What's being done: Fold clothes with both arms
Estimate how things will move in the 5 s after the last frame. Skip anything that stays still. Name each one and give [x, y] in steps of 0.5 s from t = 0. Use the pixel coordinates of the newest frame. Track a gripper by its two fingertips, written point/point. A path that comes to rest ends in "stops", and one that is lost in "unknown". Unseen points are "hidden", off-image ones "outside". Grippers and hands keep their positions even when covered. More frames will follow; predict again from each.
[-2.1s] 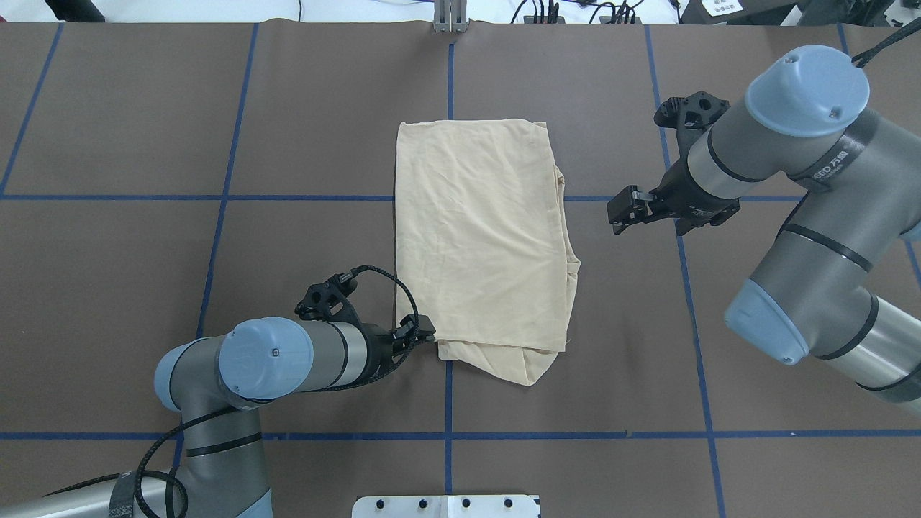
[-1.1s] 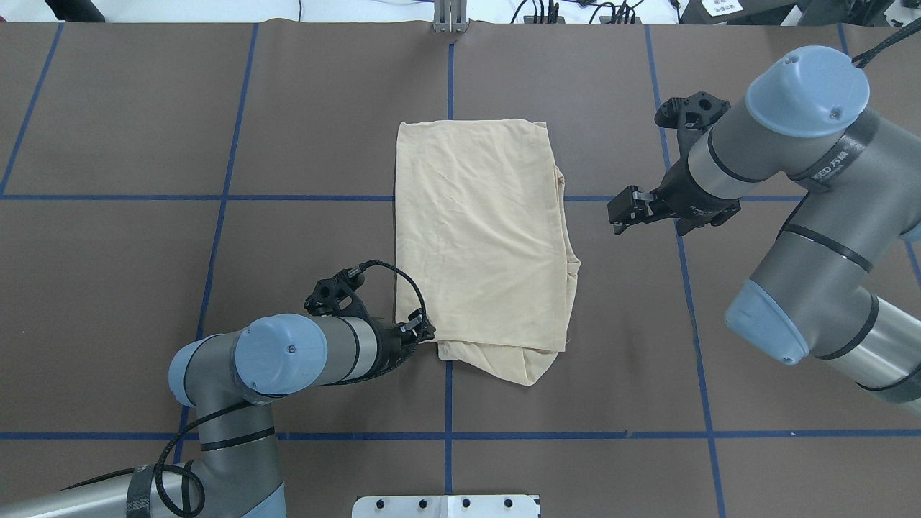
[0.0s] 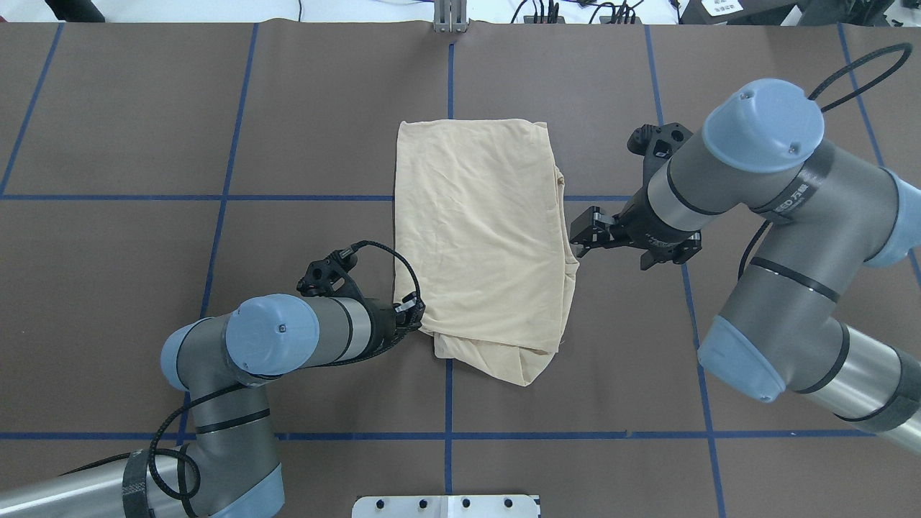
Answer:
cream folded shirt: [482, 245] [482, 245] [482, 245] [482, 245] [482, 245] [482, 245] [482, 245] [482, 245] [482, 246] [482, 273] [481, 276]
robot's left gripper: [416, 323]/[417, 322] [415, 321]/[416, 320] [416, 318]/[417, 317] [416, 312]/[417, 311] [416, 312]/[417, 311] [416, 312]/[417, 311] [415, 312]/[416, 311] [415, 312]/[416, 311] [418, 319]/[419, 318] [428, 373]/[430, 372] [428, 399]/[429, 398]
robot's right gripper: [580, 252]/[639, 263] [530, 293]/[583, 320] [522, 319]/[570, 353] [514, 329]/[559, 361] [516, 337]/[561, 369] [522, 344]/[552, 366] [533, 354]/[534, 355] [533, 345]/[534, 346] [547, 350]/[547, 350] [559, 376]/[560, 376] [561, 384]/[561, 385]

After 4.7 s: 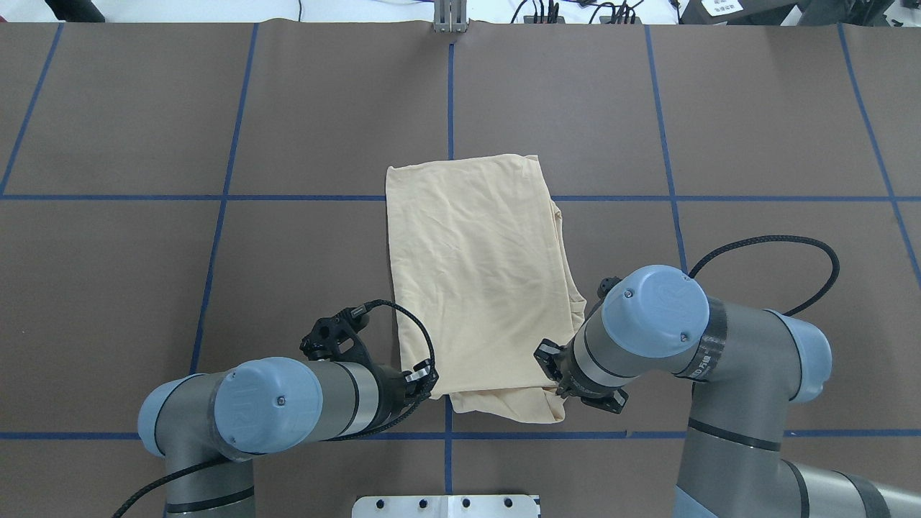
cream folded shirt: [482, 286] [481, 270] [480, 253] [478, 238] [472, 229] [470, 226] stops
robot's left gripper: [425, 390]/[427, 389] [431, 394]/[432, 393] [416, 300]/[418, 300] [407, 205]/[408, 204] [399, 176]/[400, 175] [407, 173]/[408, 172] [399, 169]/[401, 168] [388, 167]/[406, 154] [350, 170]/[390, 141] [313, 171]/[356, 145] [294, 172]/[337, 146]
robot's right gripper: [562, 389]/[562, 389] [562, 359]/[562, 359] [557, 279]/[558, 279] [550, 201]/[550, 201] [526, 166]/[527, 166] [517, 161]/[517, 161] [521, 163]/[521, 163] [517, 160]/[523, 165] [484, 146]/[518, 176] [450, 194]/[499, 214] [446, 220]/[497, 223]

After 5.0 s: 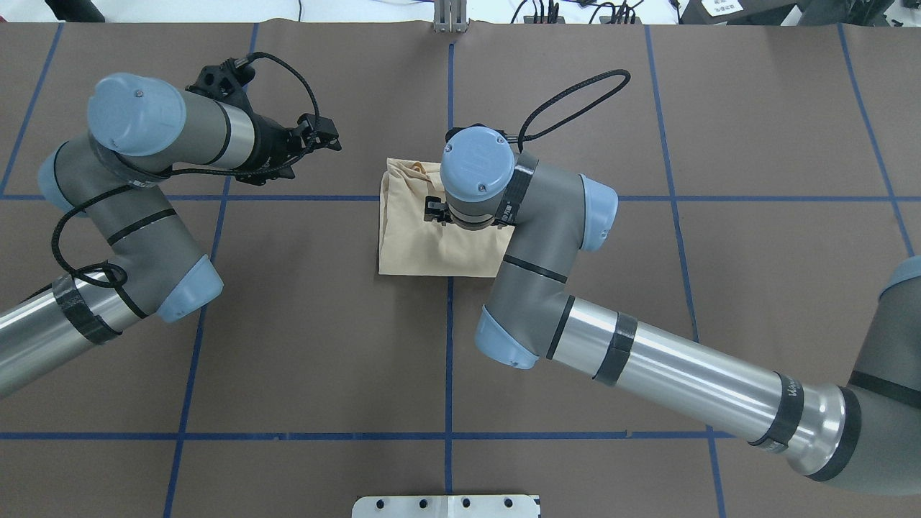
robot's left gripper: [295, 172]/[338, 147] [285, 167]/[328, 143] [283, 167]/[326, 143] [277, 162]/[320, 137] [200, 153]/[247, 137] [52, 118]/[106, 115] outside outside outside outside outside
robot's right gripper: [446, 220]/[497, 223] [442, 203]/[490, 204] [439, 148]/[488, 152] [436, 125]/[485, 130] [503, 116]/[556, 121] [670, 134]/[728, 128] [857, 149]/[915, 136] outside outside outside outside

